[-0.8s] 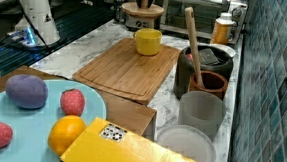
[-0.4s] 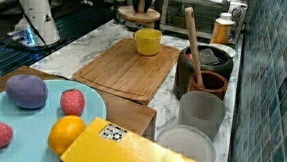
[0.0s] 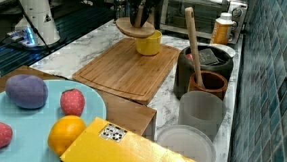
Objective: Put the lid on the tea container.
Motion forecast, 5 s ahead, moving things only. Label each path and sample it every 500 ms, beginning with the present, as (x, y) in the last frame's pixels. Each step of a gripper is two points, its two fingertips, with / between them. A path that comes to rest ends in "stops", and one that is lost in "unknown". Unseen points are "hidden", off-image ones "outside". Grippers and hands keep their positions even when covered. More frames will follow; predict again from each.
round wooden lid with handle: (136, 24) (141, 28) (150, 27) (161, 19) (179, 20) (199, 23) (210, 28) (208, 34) (207, 42) (206, 49) (206, 49)
black robot gripper: (133, 25)/(142, 26) (138, 29)/(147, 29) (145, 28)/(155, 28) (157, 19)/(167, 19) (175, 20)/(185, 20) (194, 23)/(205, 23) (205, 28)/(216, 27) (204, 35)/(215, 34) (200, 36)/(216, 36) (197, 36)/(218, 36) (198, 32)/(221, 32)

